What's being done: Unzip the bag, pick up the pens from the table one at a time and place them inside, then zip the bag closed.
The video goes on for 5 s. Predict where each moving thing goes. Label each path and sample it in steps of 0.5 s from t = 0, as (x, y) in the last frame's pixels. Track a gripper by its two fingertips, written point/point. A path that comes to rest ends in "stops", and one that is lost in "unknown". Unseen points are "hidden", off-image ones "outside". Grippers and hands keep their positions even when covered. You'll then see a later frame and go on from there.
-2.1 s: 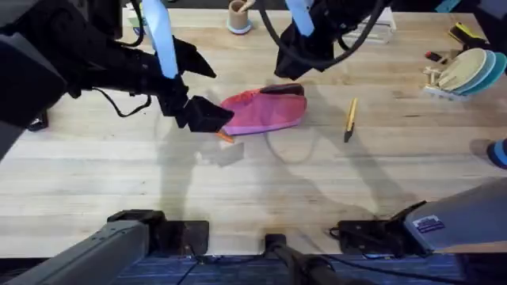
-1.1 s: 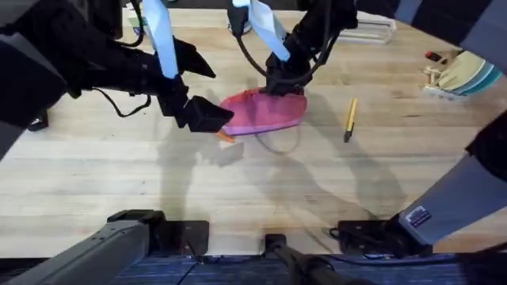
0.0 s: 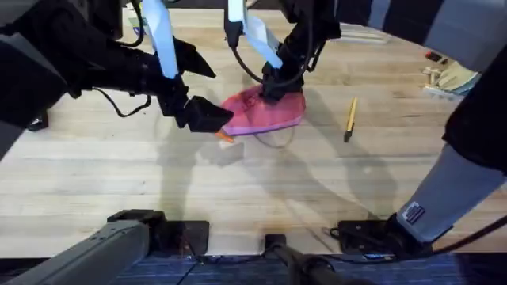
robot's right gripper: (261, 96)/(261, 96) (264, 114)/(261, 84) (266, 114)/(263, 84) (292, 83)/(294, 45) (321, 55)/(336, 18) (352, 43)/(382, 25) (356, 62)/(389, 43) (356, 81)/(391, 64) (369, 80)/(411, 70) (368, 77)/(410, 71) (361, 79)/(401, 75)

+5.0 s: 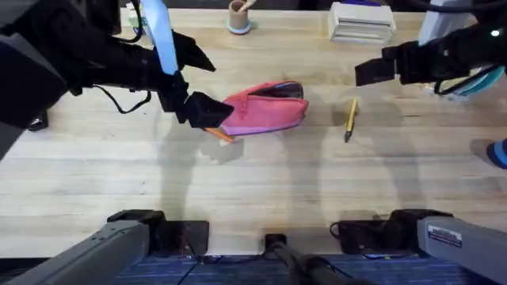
yellow pen with black grip: (351, 120) (351, 120) (351, 120) (351, 120) (351, 120) (351, 120) (351, 120) (347, 117) (337, 109) (326, 101) (310, 94)
robot's right gripper: (361, 79)/(401, 75) (349, 86)/(384, 85) (346, 90)/(379, 94) (341, 99)/(372, 104) (339, 101)/(371, 104) (343, 103)/(362, 103) (353, 103)/(354, 103) (355, 90)/(355, 90) (346, 72)/(346, 72) (310, 81)/(310, 81) (291, 83)/(291, 83)

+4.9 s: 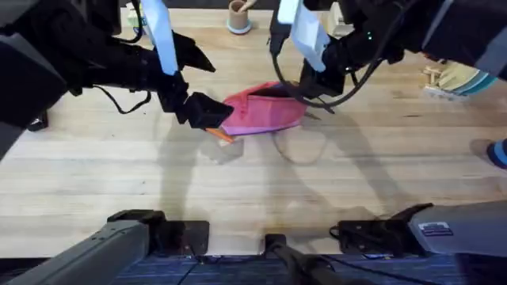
yellow pen with black grip: (316, 95) (289, 91) (274, 91) (272, 93) (269, 97) (268, 100) (267, 101) hidden hidden hidden hidden
robot's left gripper: (216, 70)/(234, 105) (214, 70)/(232, 105) (191, 72)/(213, 102) (179, 73)/(204, 101) (179, 73)/(203, 101) (179, 73)/(203, 101) (179, 73)/(203, 101) (179, 75)/(204, 100) (178, 101)/(208, 87) (179, 117)/(202, 84) (174, 128)/(201, 97)
robot's right gripper: (296, 86)/(296, 86) (272, 87)/(272, 87) (254, 89)/(254, 89) (262, 97)/(262, 97) (255, 97)/(255, 97) (250, 100)/(250, 99) (252, 118)/(247, 81) (249, 114)/(251, 75) (253, 112)/(260, 72) (252, 111)/(264, 73) (254, 113)/(267, 76)

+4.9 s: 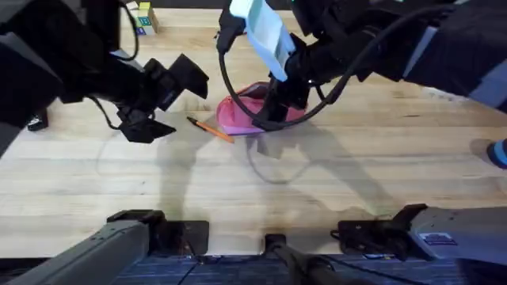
orange pen: (212, 130) (212, 130) (212, 130) (210, 132) (208, 134) (206, 133) (209, 109) (228, 89) (253, 77) (268, 74) (278, 82)
robot's left gripper: (174, 127)/(201, 96) (178, 130)/(203, 99) (188, 137)/(212, 111) (189, 138)/(210, 115) (195, 130)/(198, 128) (196, 129)/(196, 129) (192, 90)/(193, 90) (203, 73)/(203, 73) (237, 68)/(237, 68) (250, 66)/(250, 66) (260, 83)/(260, 83)
robot's right gripper: (254, 113)/(267, 76) (254, 113)/(267, 76) (258, 116)/(270, 78) (263, 110)/(278, 67) (263, 110)/(278, 68) (263, 111)/(279, 70) (276, 105)/(296, 67) (280, 101)/(302, 63) (284, 100)/(306, 62) (292, 100)/(315, 62) (296, 108)/(319, 71)

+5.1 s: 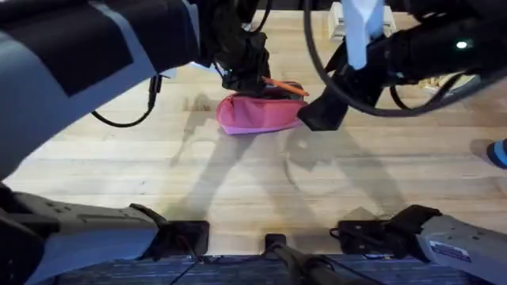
orange pen: (280, 85) (281, 90) (275, 93) (270, 96) (264, 98) (263, 103) (263, 104) hidden hidden hidden hidden
robot's left gripper: (263, 81)/(263, 81) (264, 91)/(264, 91) (257, 102)/(257, 101) (255, 100)/(255, 100) (252, 100)/(252, 96) (249, 112)/(249, 80) (252, 105)/(255, 68) (250, 88)/(259, 46) (220, 71)/(250, 35) (189, 71)/(231, 55) (169, 57)/(214, 45)
robot's right gripper: (298, 107)/(322, 69) (302, 104)/(328, 64) (302, 104)/(328, 64) (302, 104)/(328, 64) (302, 104)/(328, 64) (302, 104)/(327, 64) (304, 103)/(330, 63) stops

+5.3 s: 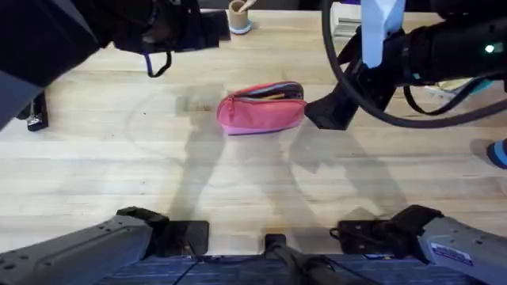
robot's left gripper: (167, 45)/(212, 38) (178, 45)/(220, 51) (158, 54)/(191, 82) (166, 81)/(187, 111) (160, 65)/(179, 99) (179, 91)/(186, 133) (188, 99)/(193, 140) (189, 96)/(196, 137) stops
robot's right gripper: (305, 102)/(332, 62) (305, 102)/(332, 62) (305, 102)/(332, 62) (305, 102)/(332, 62) (305, 102)/(332, 62) (305, 102)/(332, 62) (305, 102)/(332, 62) (299, 101)/(329, 68) (281, 109)/(309, 83) (255, 135)/(281, 103) (233, 117)/(263, 93)

